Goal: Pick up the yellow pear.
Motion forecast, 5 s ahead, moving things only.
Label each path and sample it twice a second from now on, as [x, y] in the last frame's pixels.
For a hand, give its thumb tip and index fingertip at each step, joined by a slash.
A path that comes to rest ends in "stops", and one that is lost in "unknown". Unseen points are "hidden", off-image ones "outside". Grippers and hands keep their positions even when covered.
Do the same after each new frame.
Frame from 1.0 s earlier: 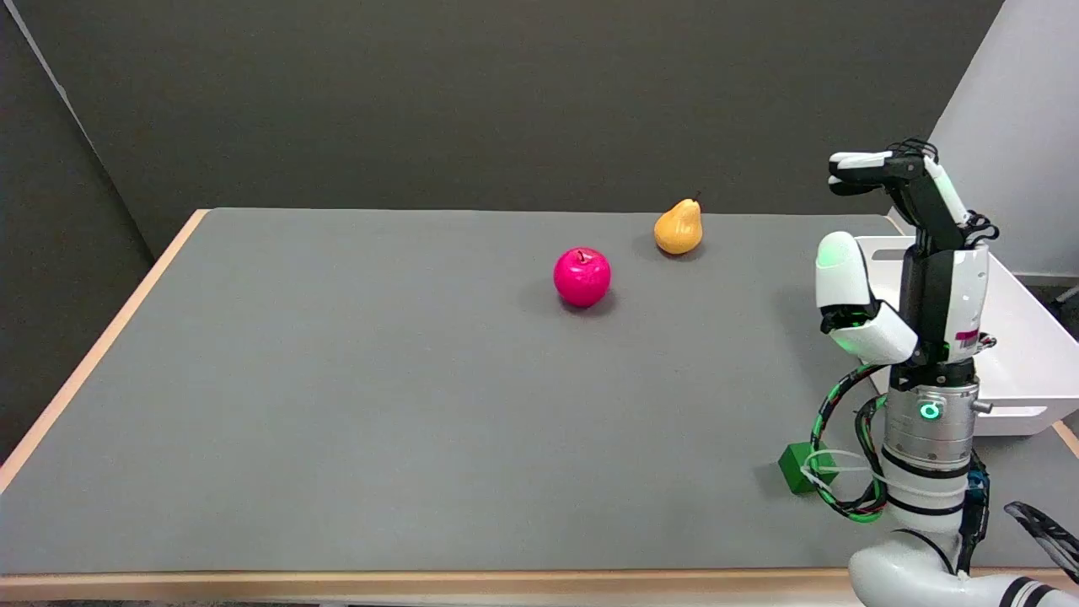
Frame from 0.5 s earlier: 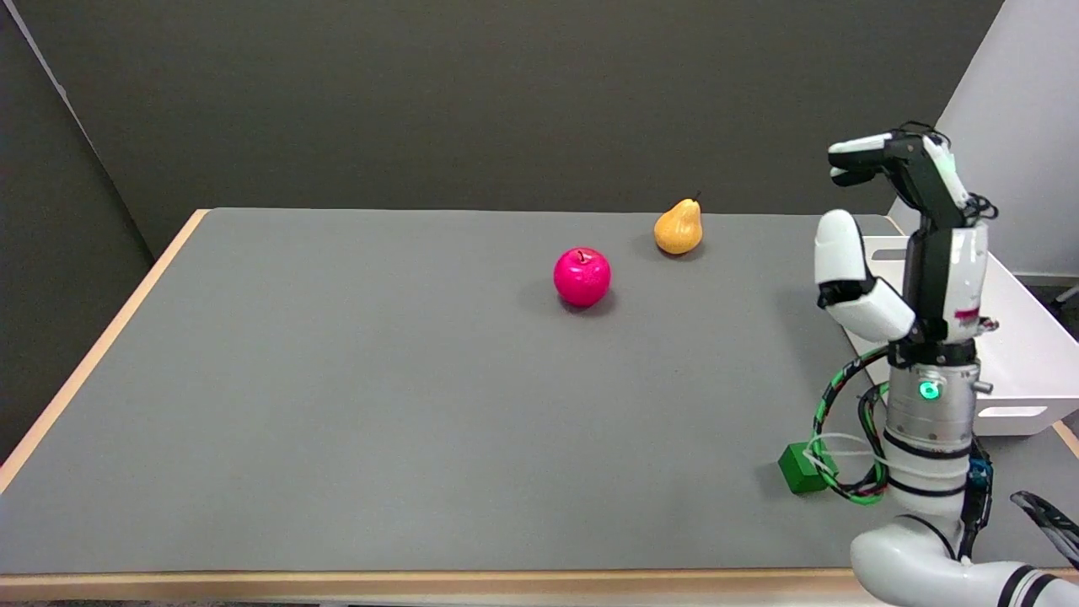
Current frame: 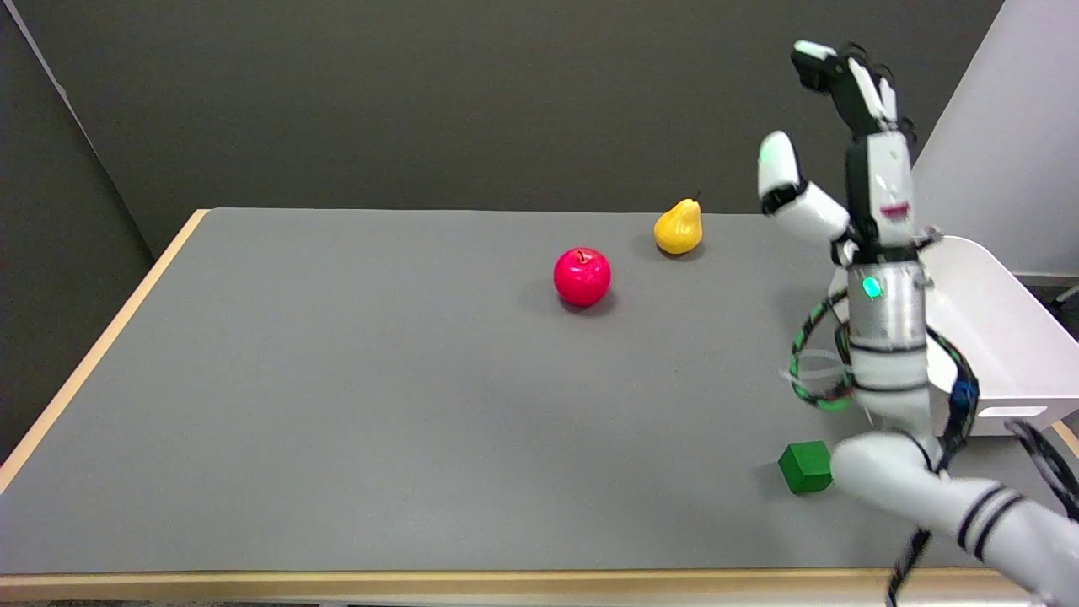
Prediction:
yellow pear: [678, 228] [678, 228] [678, 228] [678, 228] [678, 228] [678, 228] [678, 231] [655, 238] [636, 241] [627, 241] [627, 241]
five-fingered robot hand: [776, 137]/[797, 49] [688, 86]/[717, 17] [651, 118]/[671, 67] [658, 162]/[673, 121] [658, 197]/[669, 157] [649, 223]/[661, 184] [646, 233]/[656, 192] [647, 240]/[654, 207] [652, 243]/[645, 206] [642, 246]/[631, 197] [631, 250]/[620, 191]

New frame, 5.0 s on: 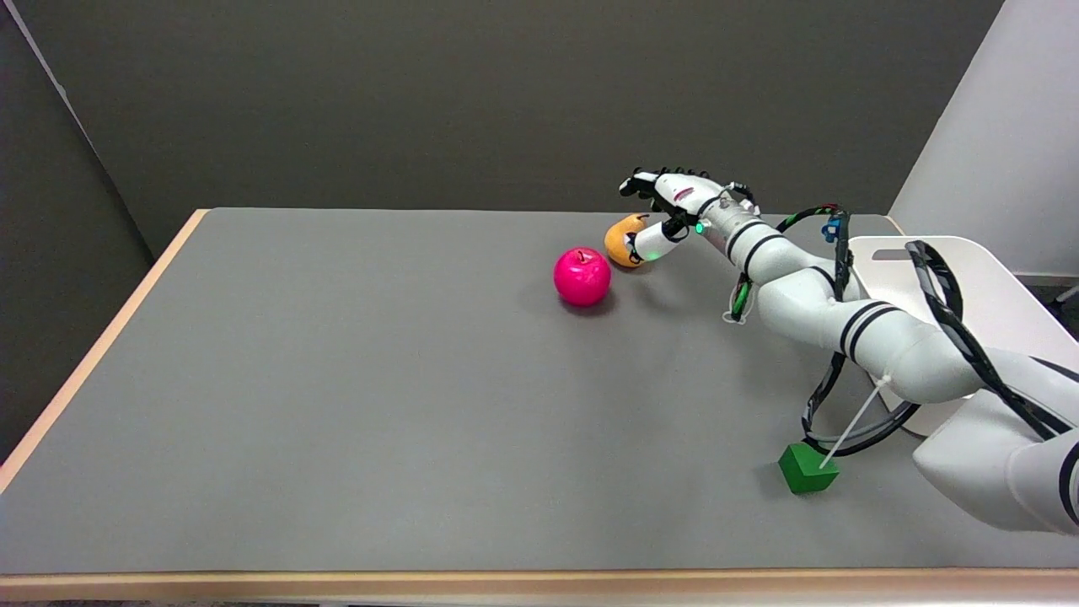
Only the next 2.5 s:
yellow pear: [627, 241] [627, 241] [627, 245] [627, 253] [639, 214] [653, 164]
five-fingered robot hand: [631, 250]/[620, 191] [629, 260]/[620, 206] [633, 268]/[620, 220] [622, 272]/[629, 228] [632, 235]/[645, 189] [648, 187]/[664, 138]

